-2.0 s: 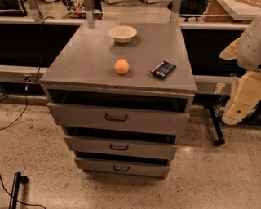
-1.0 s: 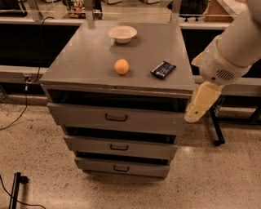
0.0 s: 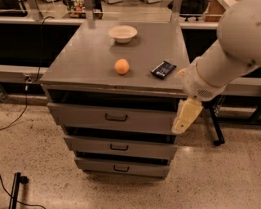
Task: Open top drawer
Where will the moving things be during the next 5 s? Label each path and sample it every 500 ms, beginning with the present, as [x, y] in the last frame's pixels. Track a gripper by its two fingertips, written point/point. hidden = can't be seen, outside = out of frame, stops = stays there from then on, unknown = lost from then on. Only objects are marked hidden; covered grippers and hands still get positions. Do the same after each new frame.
grey top drawer: [118, 113] [118, 113] [118, 113] [118, 113] [118, 113] [118, 113] [118, 113] [118, 114] [117, 117] [115, 123] [113, 129]
yellow two-finger gripper: [177, 75]/[176, 131] [166, 87]/[166, 141] [152, 91]/[153, 142] [146, 97]/[148, 146] [140, 101]/[144, 149] [138, 104]/[143, 149] [140, 106]/[145, 146] [142, 108]/[144, 137] [142, 115]/[144, 133] [142, 121]/[146, 143] [143, 111]/[152, 152]

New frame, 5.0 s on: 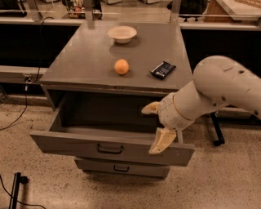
yellow two-finger gripper: [143, 111]/[152, 152] [136, 106]/[141, 136] [126, 113]/[128, 122] [122, 120]/[123, 123] [120, 125]/[122, 128] [117, 127]/[119, 130] [115, 129]/[116, 131] [115, 129]/[116, 132] [113, 132]/[115, 134] [110, 135]/[112, 138] [104, 138]/[106, 141]

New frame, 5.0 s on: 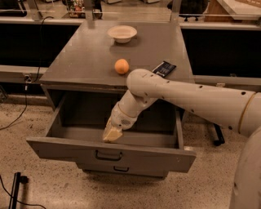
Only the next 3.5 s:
grey top drawer: [112, 132] [111, 134] [111, 136] [110, 138] stops
yellow two-finger gripper: [104, 138]/[106, 141] [101, 142]/[104, 145] [99, 147]/[102, 150] [99, 148]/[102, 151] [102, 143]/[105, 147] [104, 138]/[106, 142] [104, 137]/[107, 141] [104, 130]/[108, 151]

